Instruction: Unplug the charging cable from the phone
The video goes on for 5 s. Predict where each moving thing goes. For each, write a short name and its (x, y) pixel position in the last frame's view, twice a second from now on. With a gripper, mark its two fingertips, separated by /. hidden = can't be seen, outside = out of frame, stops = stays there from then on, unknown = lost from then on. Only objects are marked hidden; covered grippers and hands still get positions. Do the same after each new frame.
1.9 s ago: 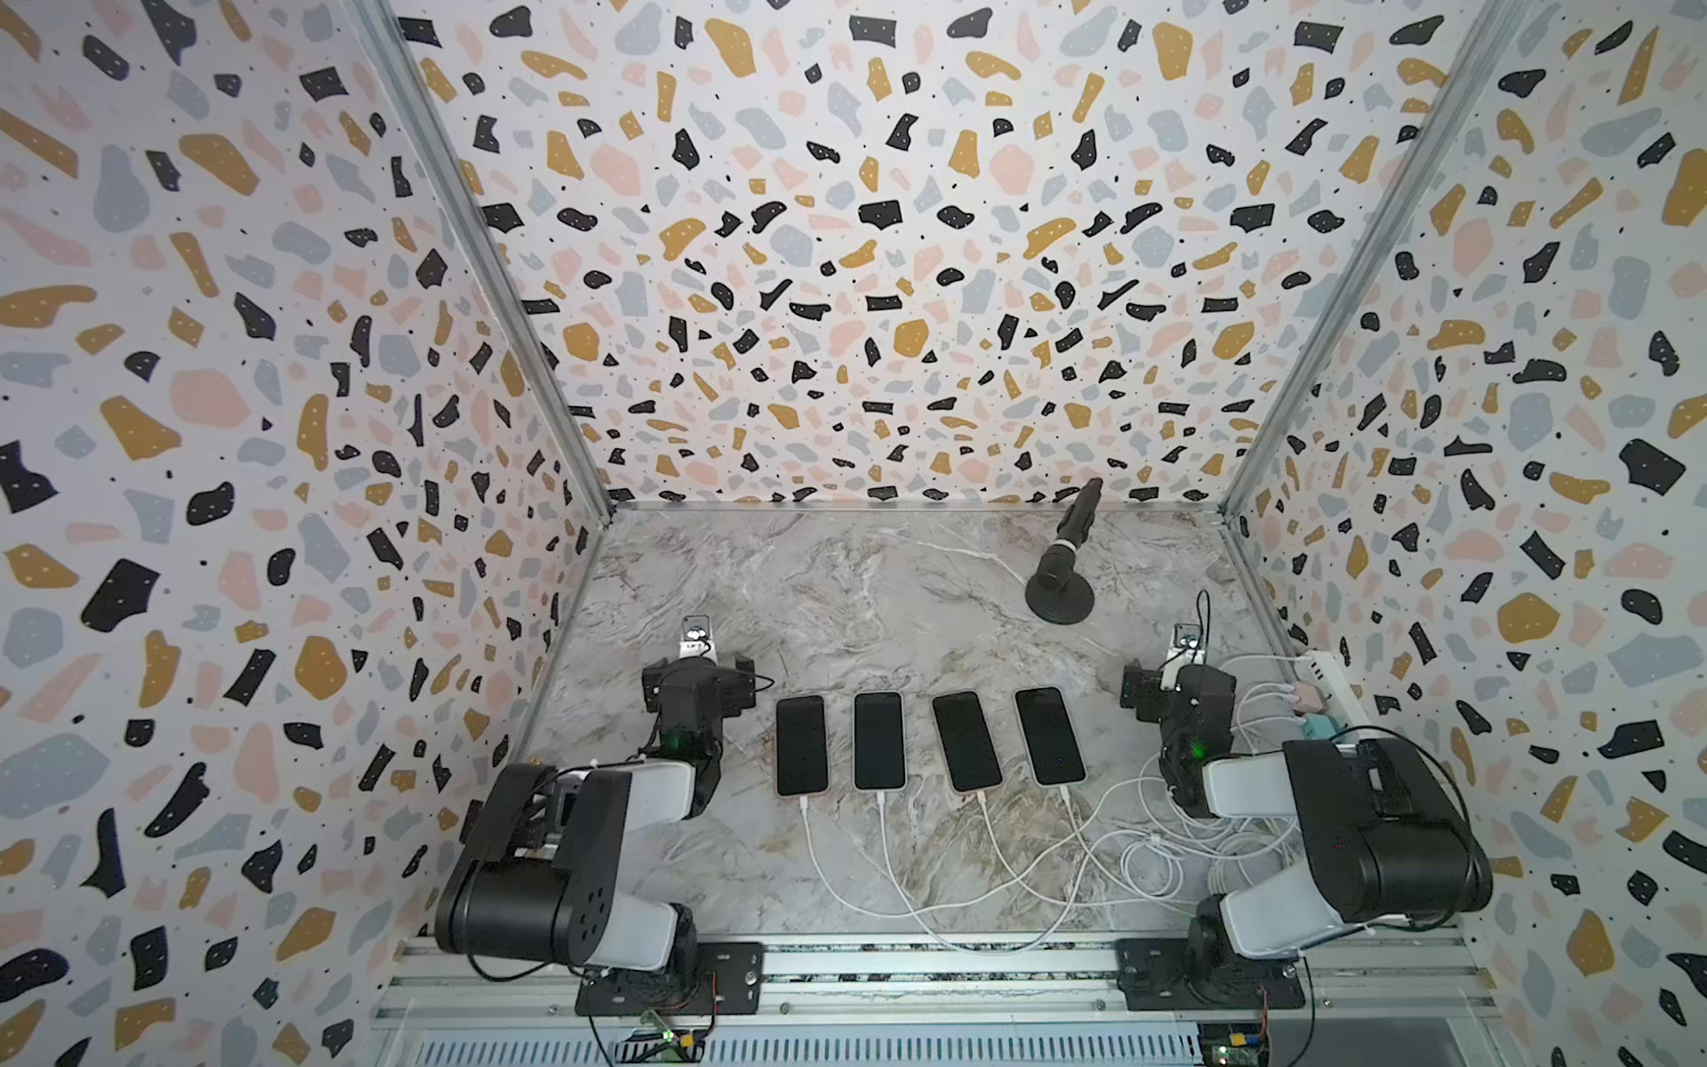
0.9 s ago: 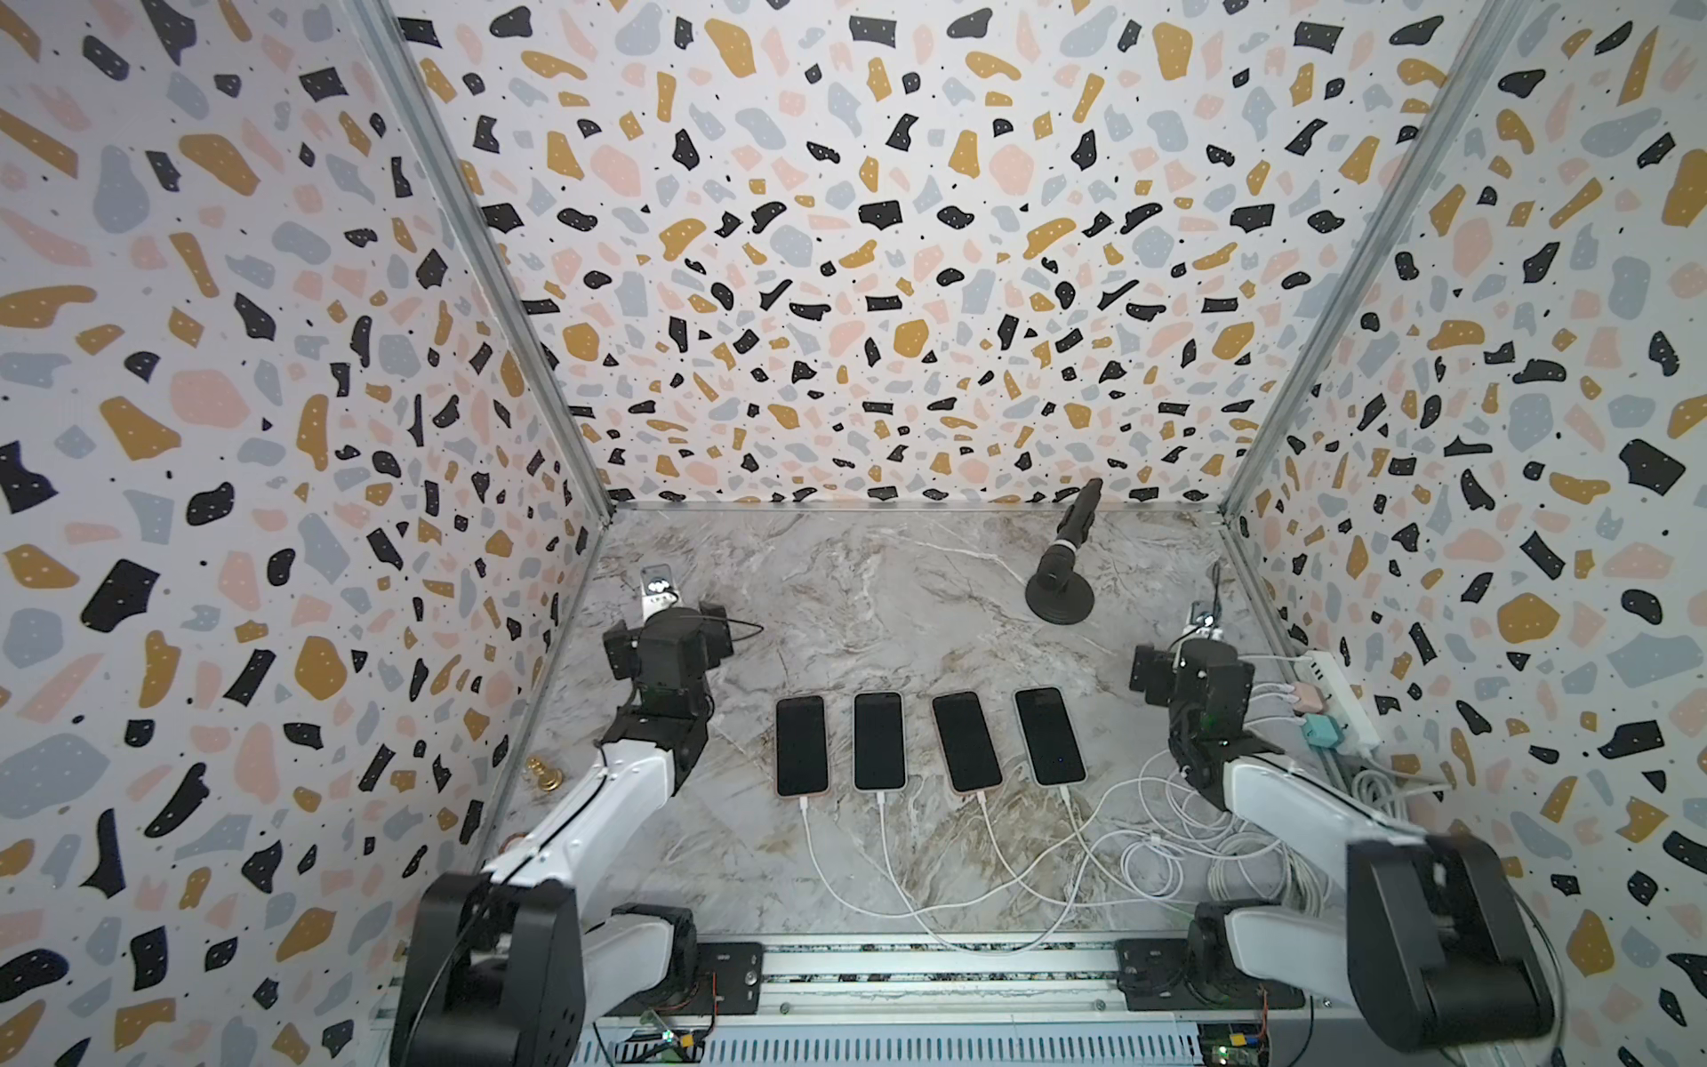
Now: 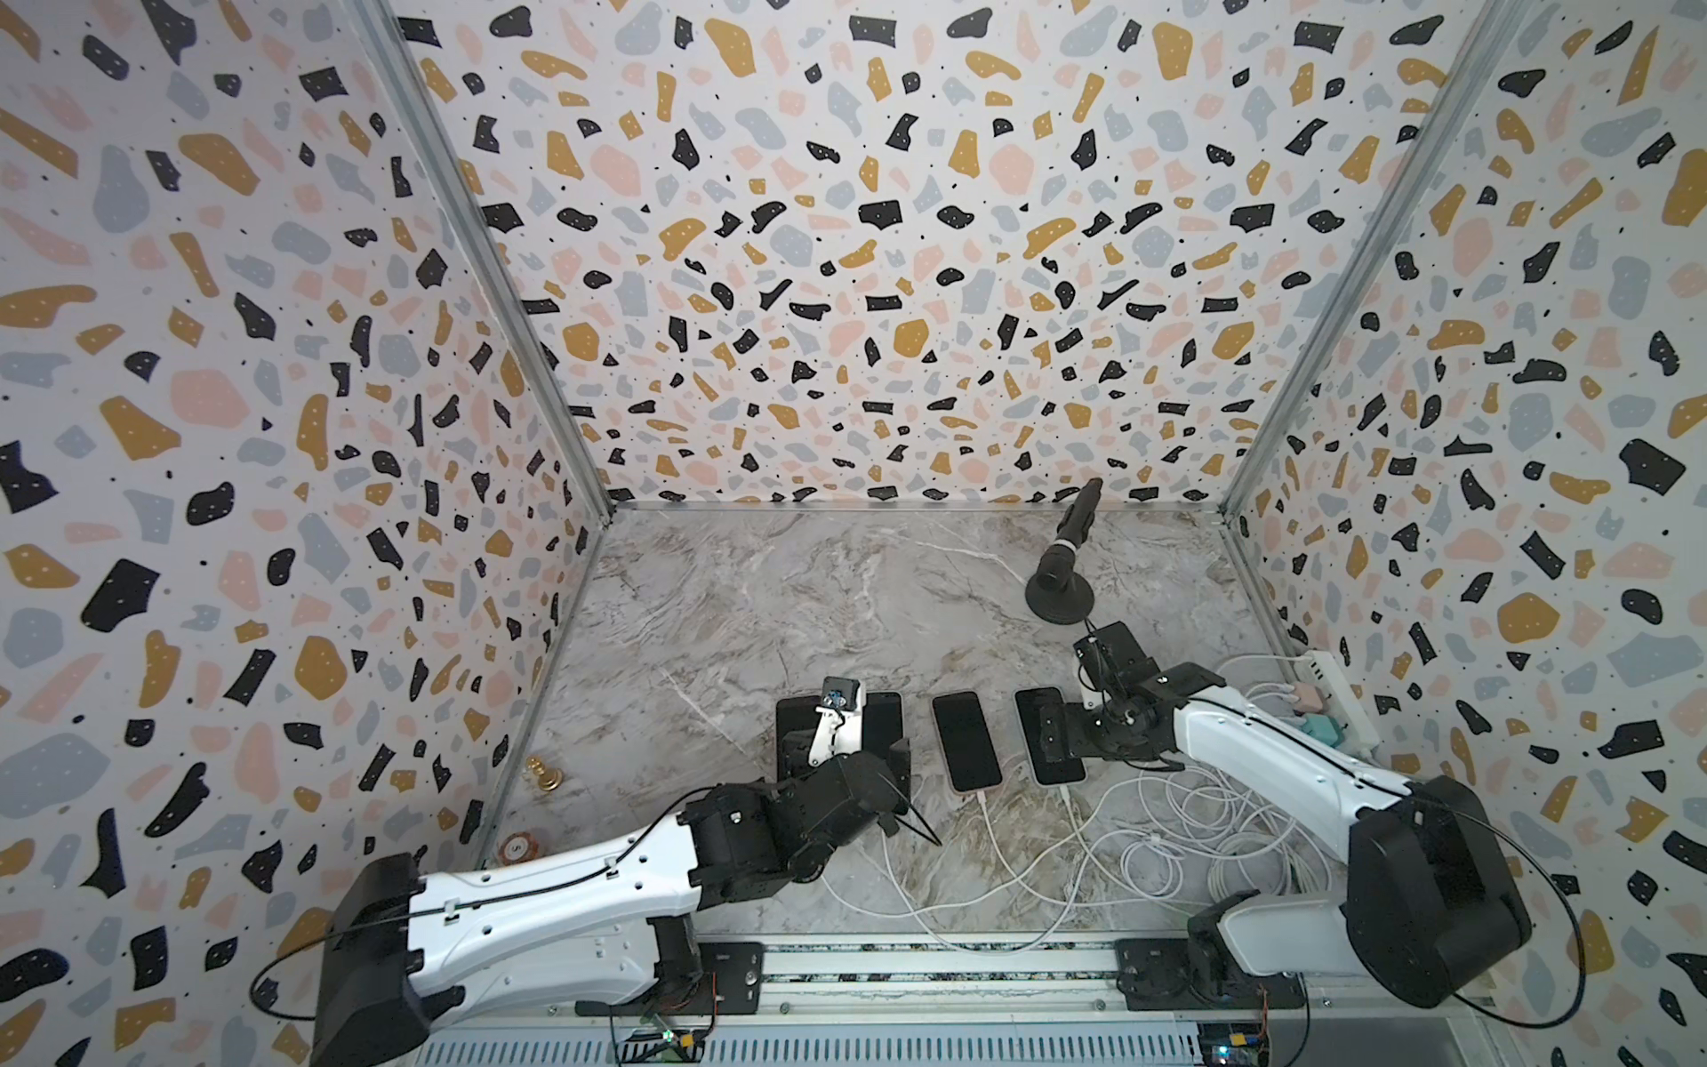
black smartphone: (1048, 734) (1048, 734) (1048, 734) (1051, 734) (1058, 737) (1066, 727) (1072, 721) stops
robot's left gripper: (830, 732)/(905, 744) (818, 753)/(892, 760) (812, 761)/(886, 767) (812, 768)/(886, 773) (816, 772)/(888, 777) (867, 773)/(932, 781) (998, 827)/(1041, 849) (1056, 848)/(1095, 874) (1077, 829)/(1106, 845) (1082, 832)/(1102, 842) (1094, 839)/(1096, 840)

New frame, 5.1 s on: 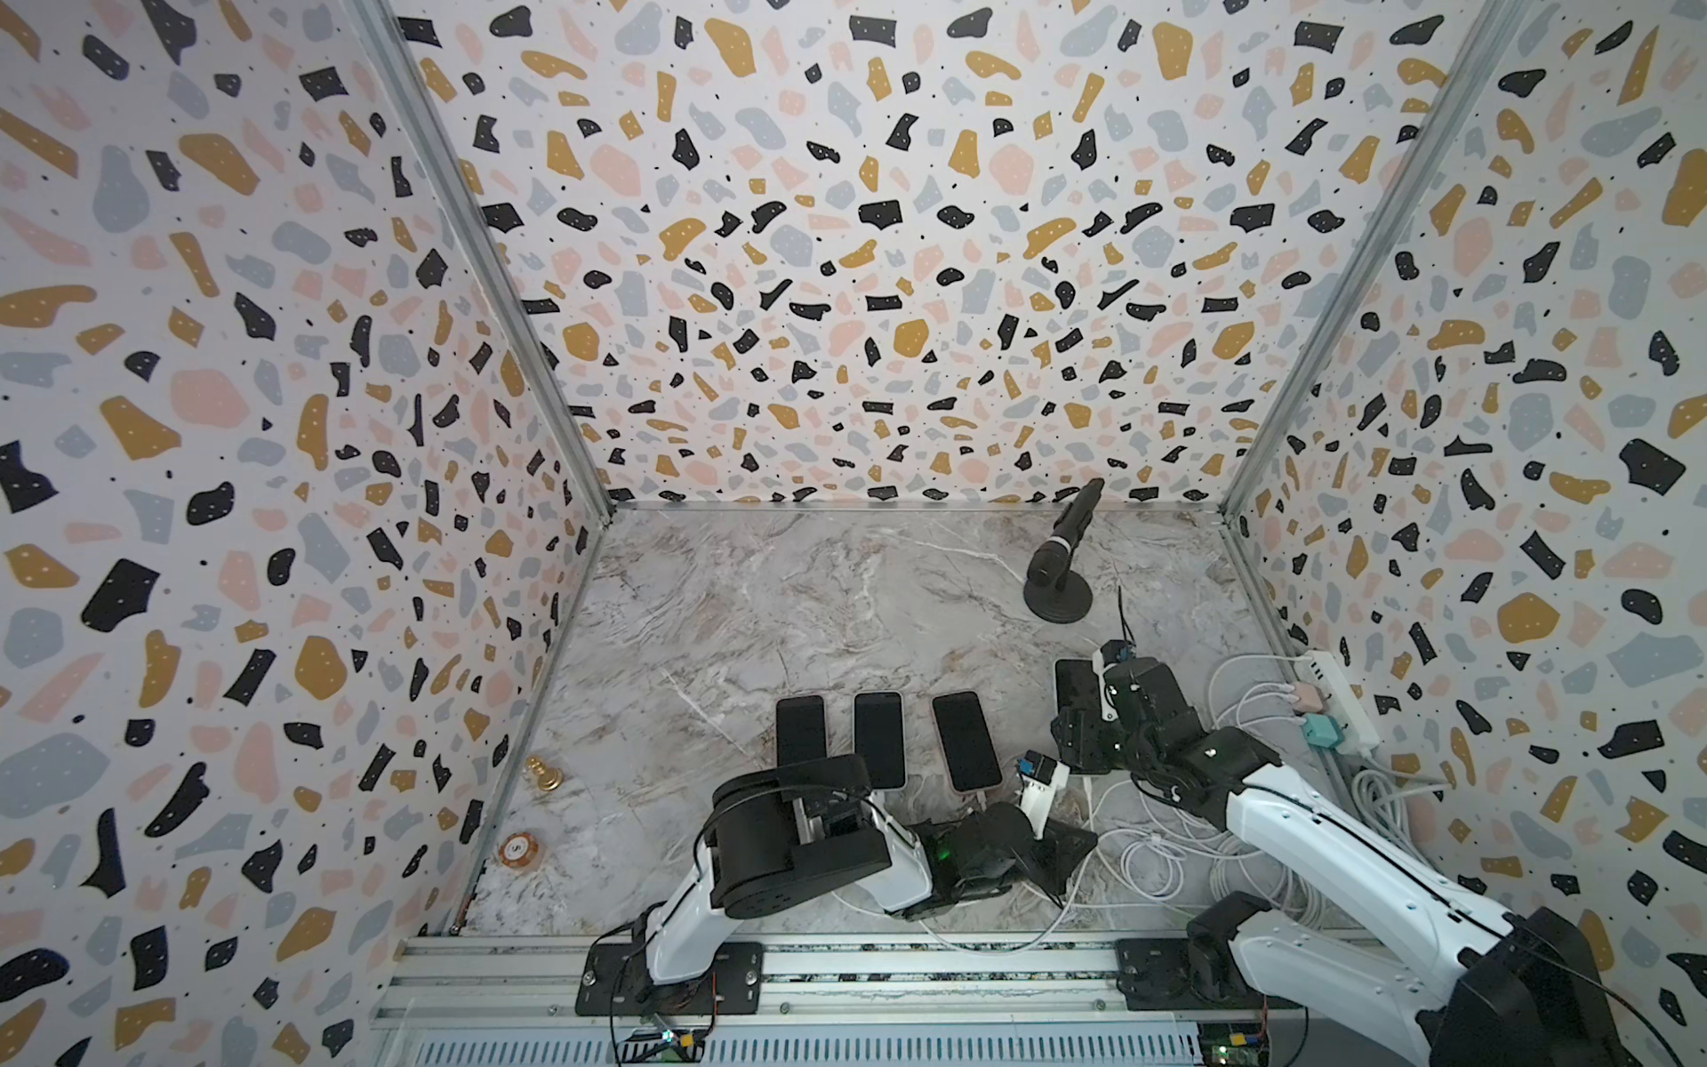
robot's left gripper: (1094, 839)/(1096, 840) (1098, 841)/(1099, 842) (1070, 829)/(1101, 850) (928, 741)/(983, 765) (823, 754)/(890, 769) (818, 769)/(893, 782) (808, 785)/(880, 790) (796, 794)/(866, 796) (812, 803)/(880, 807) (825, 806)/(891, 810) (833, 806)/(898, 812)
robot's right gripper: (1052, 728)/(1103, 729) (1057, 709)/(1109, 713) (1062, 701)/(1115, 707) (1056, 733)/(1108, 737) (1053, 737)/(1104, 742) (1044, 732)/(1109, 739) (986, 744)/(1053, 730) (940, 763)/(1004, 748) (935, 760)/(998, 745) (947, 755)/(993, 747) (952, 759)/(1001, 751)

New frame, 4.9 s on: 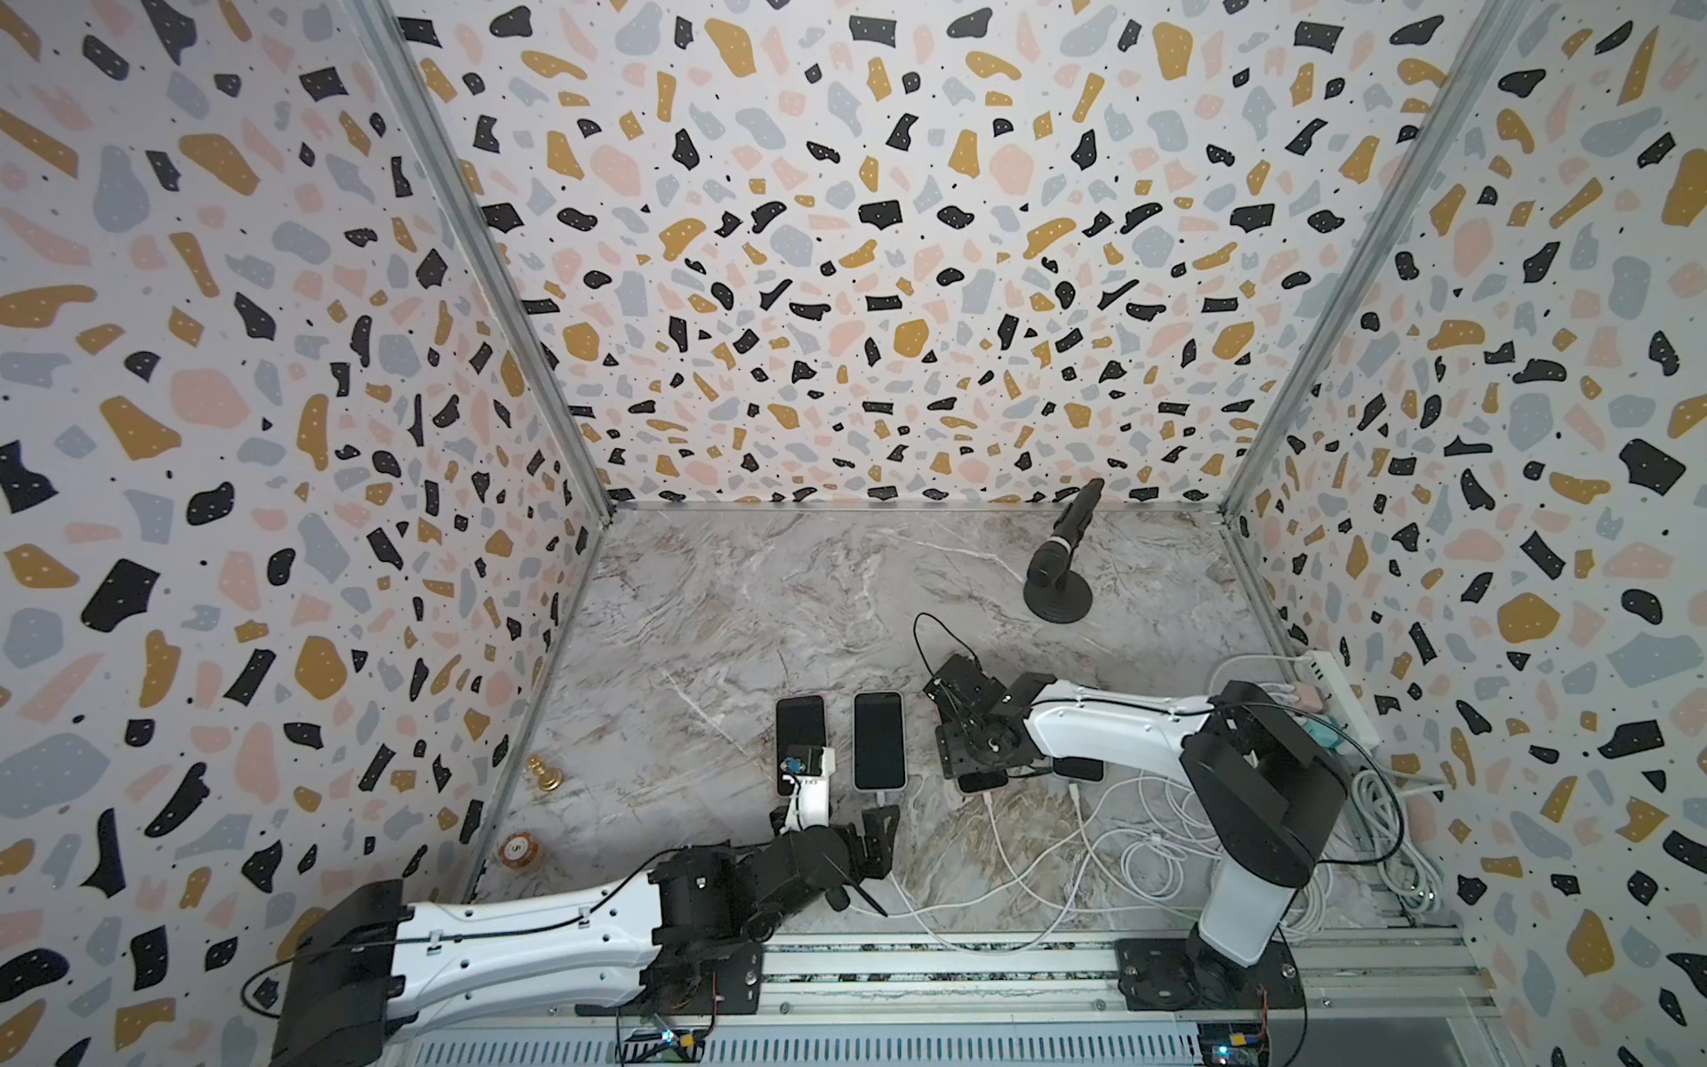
black smartphone: (974, 742) (982, 734) (986, 727) (988, 726) (990, 724) (993, 723) (993, 721) (994, 717) (996, 708) (1000, 702) (1003, 696)
robot's left gripper: (831, 807)/(897, 812) (840, 805)/(904, 812) (877, 817)/(934, 831) (921, 837)/(962, 857) (954, 840)/(991, 862) (975, 844)/(1010, 867) (990, 837)/(1017, 855) (998, 839)/(1019, 855) (999, 827)/(1018, 841) (1000, 819)/(1018, 831) (996, 811)/(1021, 828)
robot's right gripper: (949, 756)/(998, 748) (955, 749)/(1004, 742) (961, 741)/(1011, 735) (963, 743)/(1012, 737) (962, 739)/(1012, 734) (966, 738)/(1016, 732) (967, 735)/(1016, 729) (966, 736)/(1015, 728) (968, 728)/(1018, 721) (970, 718)/(1020, 713) (972, 712)/(1021, 709)

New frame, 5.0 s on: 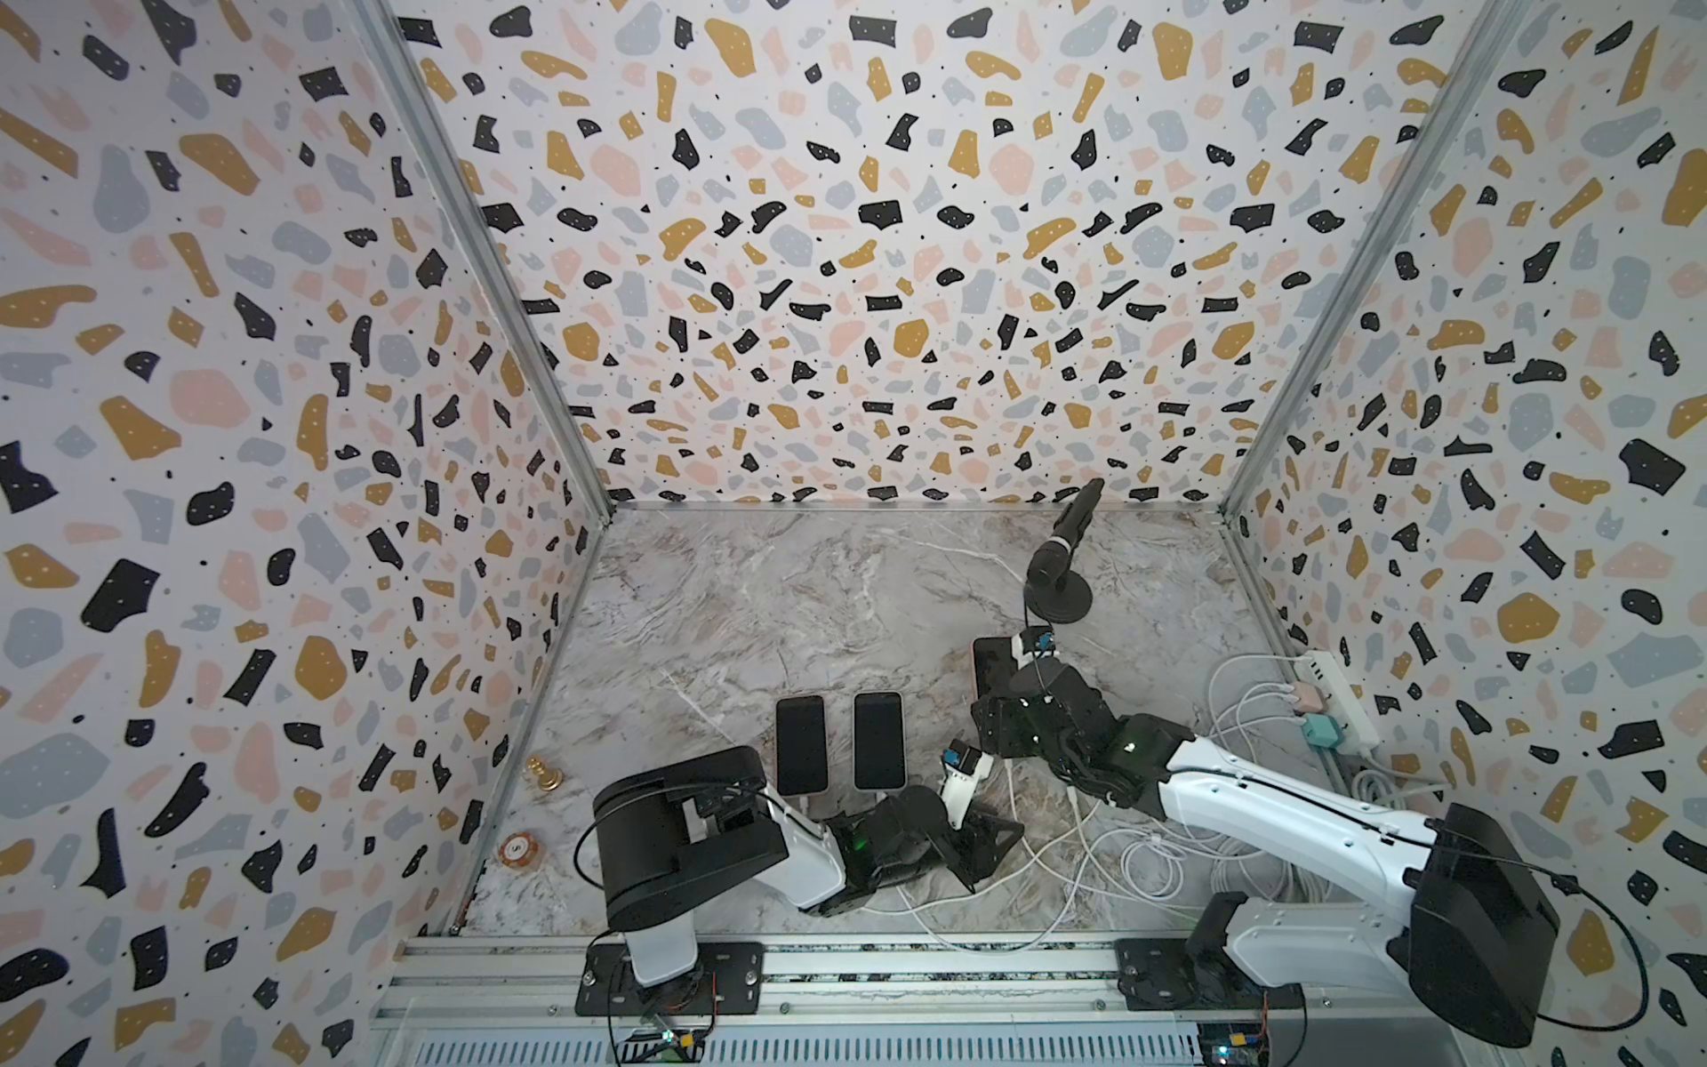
black smartphone: (1003, 696) (998, 718) (1000, 716) (1002, 713) (1001, 714) (999, 716) (993, 708) (1000, 683) (1017, 717) (1004, 731) (992, 734)
robot's left gripper: (996, 811)/(1021, 828) (1000, 777)/(1027, 795) (997, 793)/(1021, 810) (1002, 803)/(1019, 816) (1015, 815)/(1017, 817) (1014, 817)/(1015, 818) (1008, 818)/(1010, 819) (993, 824)/(1012, 839) (860, 746)/(924, 778) (778, 752)/(854, 766) (753, 757)/(832, 761)
robot's right gripper: (972, 712)/(1021, 709) (971, 742)/(1021, 735) (976, 732)/(1026, 728) (978, 726)/(1028, 724) (975, 728)/(1024, 727) (976, 726)/(1024, 726) (969, 719)/(1017, 717) (973, 694)/(1023, 693) (994, 738)/(1044, 731) (979, 749)/(1027, 740) (960, 751)/(1009, 744)

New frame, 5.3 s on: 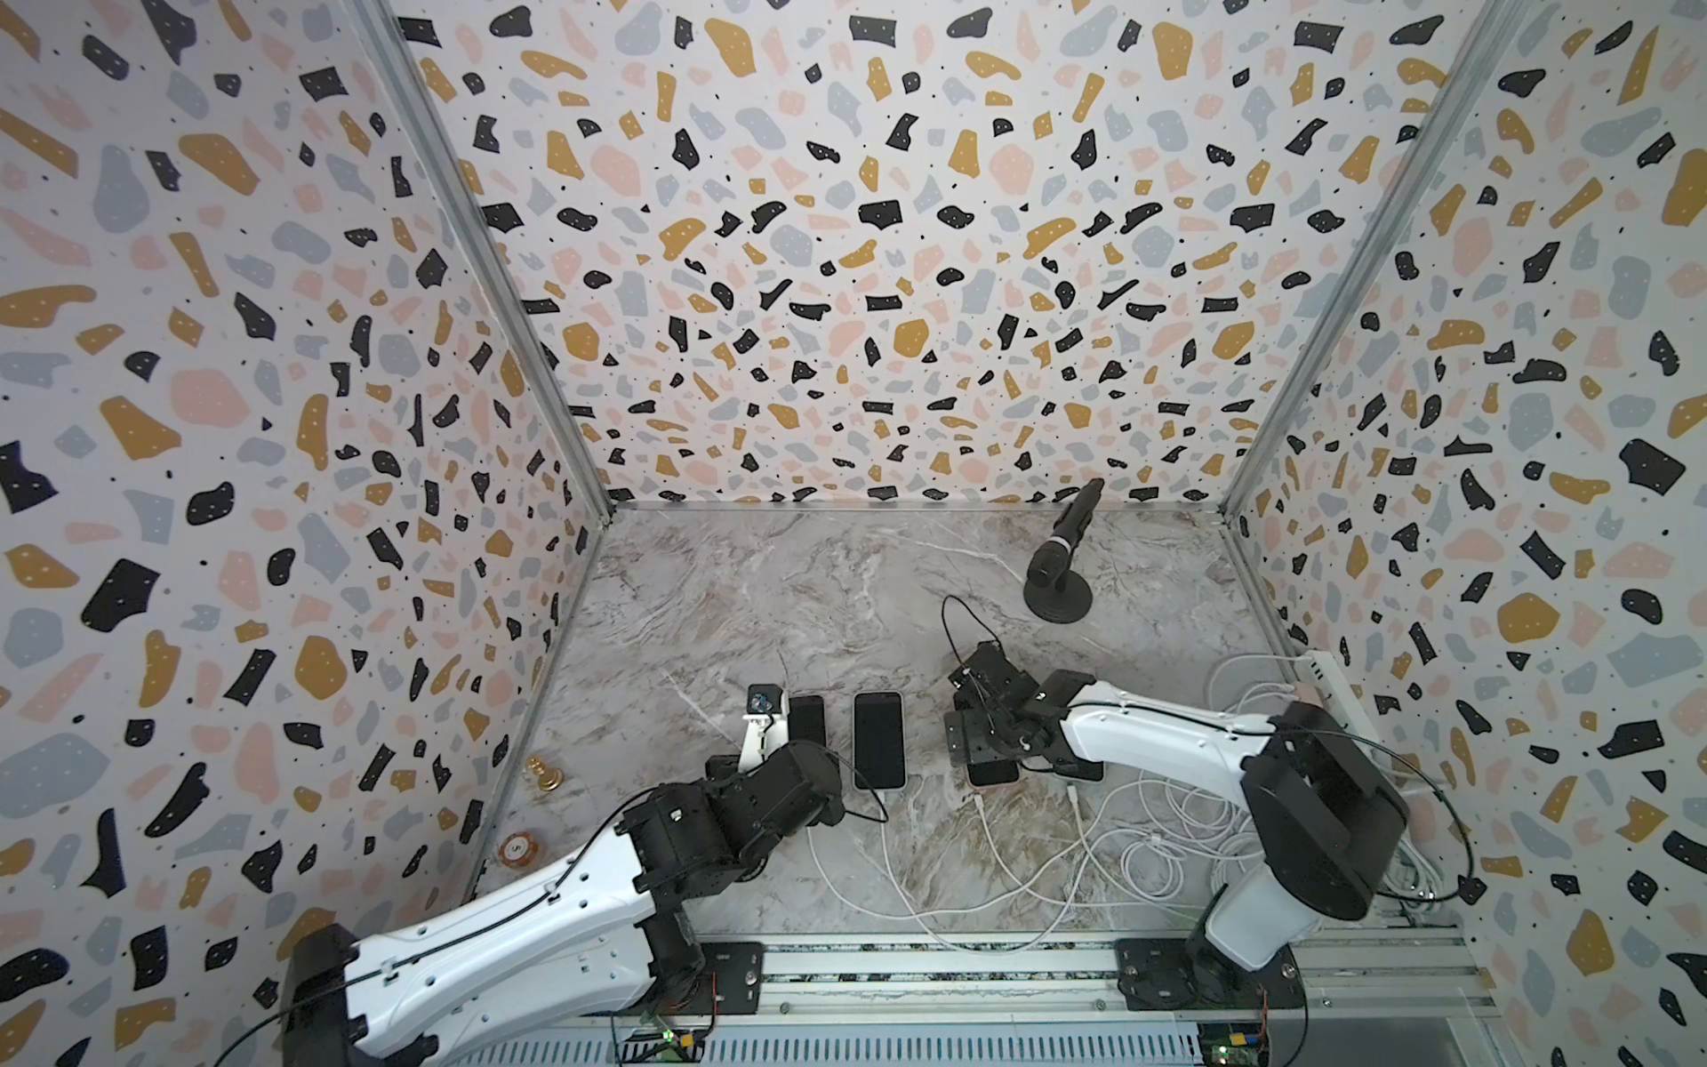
robot's left gripper: (752, 760)/(830, 759) (814, 719)/(889, 724) (859, 739)/(926, 749) (853, 733)/(920, 742) (843, 747)/(909, 753) (854, 747)/(907, 751) (868, 750)/(918, 754) (876, 727)/(928, 727) (870, 720)/(922, 718) stops
robot's right gripper: (954, 741)/(1020, 733) (1024, 721)/(1100, 720) (1044, 755)/(1118, 754) (1031, 760)/(1103, 758) (1025, 760)/(1095, 759) (1021, 769)/(1087, 768) (1012, 769)/(1077, 767) (969, 798)/(1022, 784) (901, 824)/(951, 790) (901, 812)/(925, 797) (894, 809)/(910, 800)

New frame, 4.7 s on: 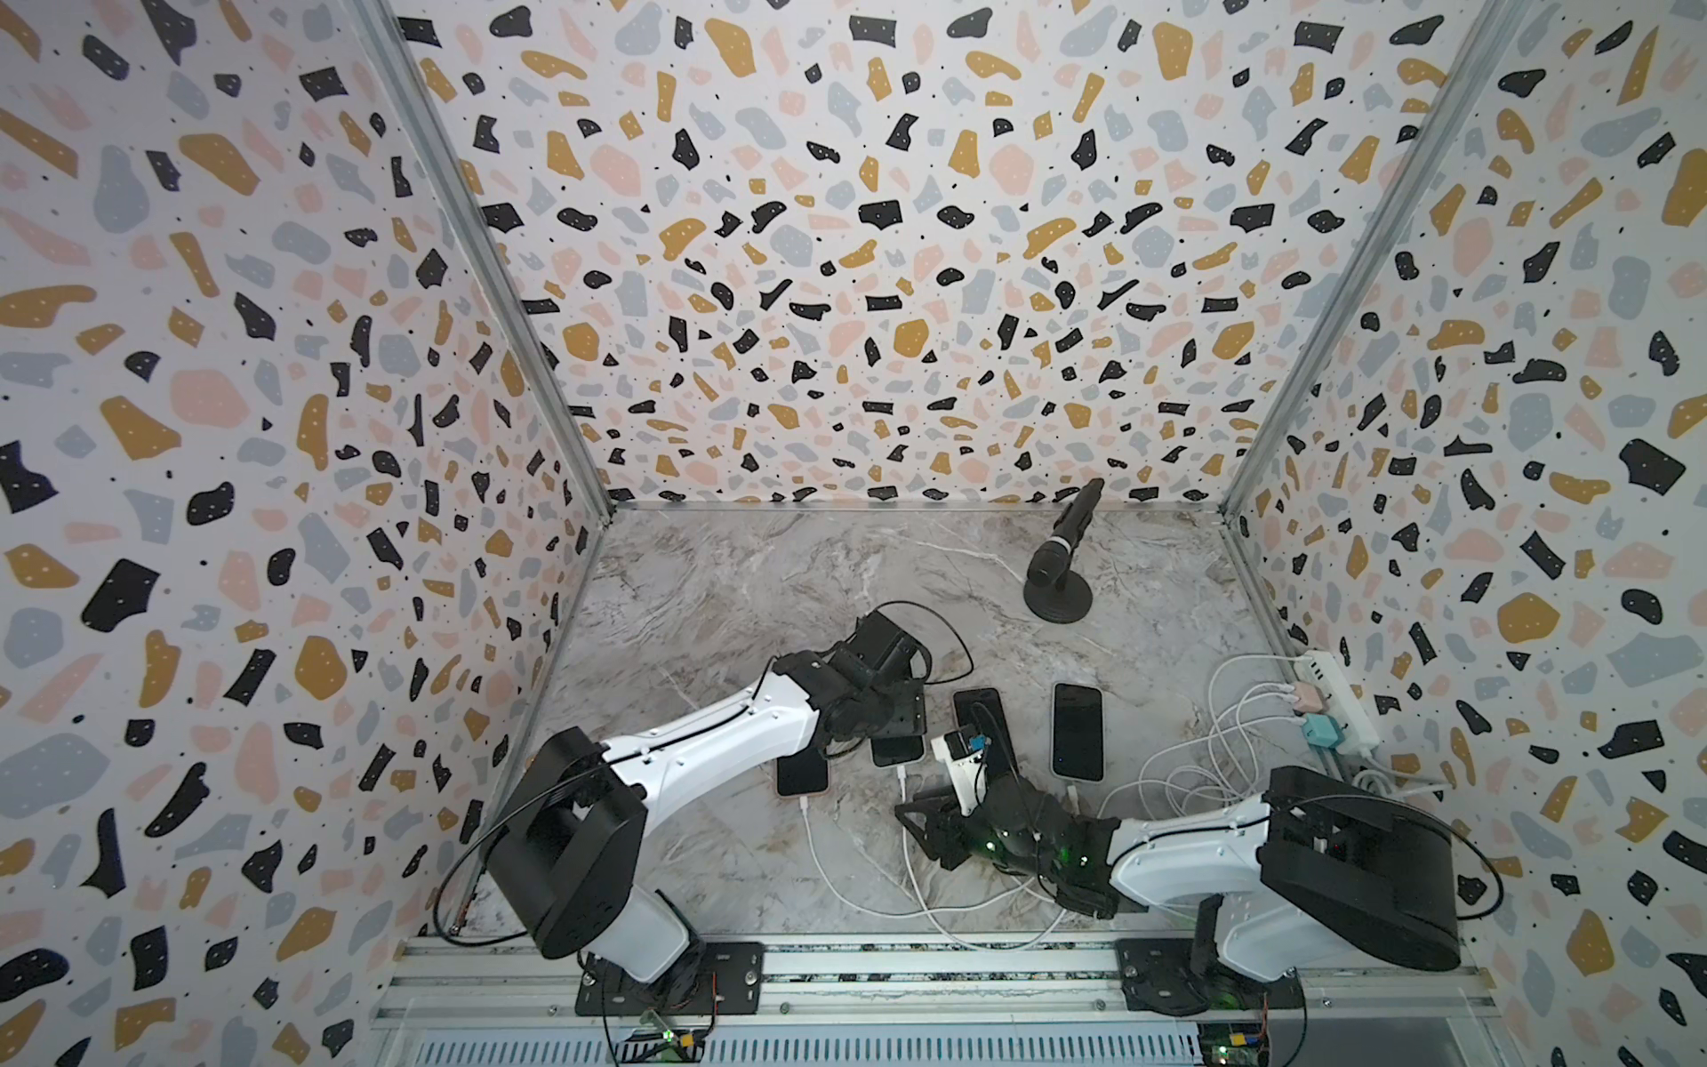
robot's left gripper: (870, 717)/(922, 714) (869, 715)/(920, 712) (867, 712)/(918, 708) (861, 707)/(913, 702) (855, 692)/(906, 685) (849, 700)/(900, 693) (855, 717)/(905, 715) (870, 724)/(919, 725) (868, 738)/(917, 740) (852, 713)/(920, 720) (759, 711)/(829, 706)
robot's right gripper: (896, 809)/(916, 798) (894, 809)/(907, 803) (899, 807)/(903, 804) (895, 807)/(898, 806) (890, 817)/(893, 815) (877, 831)/(898, 819) (925, 786)/(965, 773) (974, 774)/(1020, 763) (978, 772)/(1023, 762) (971, 779)/(1024, 766) (984, 760)/(1058, 753)

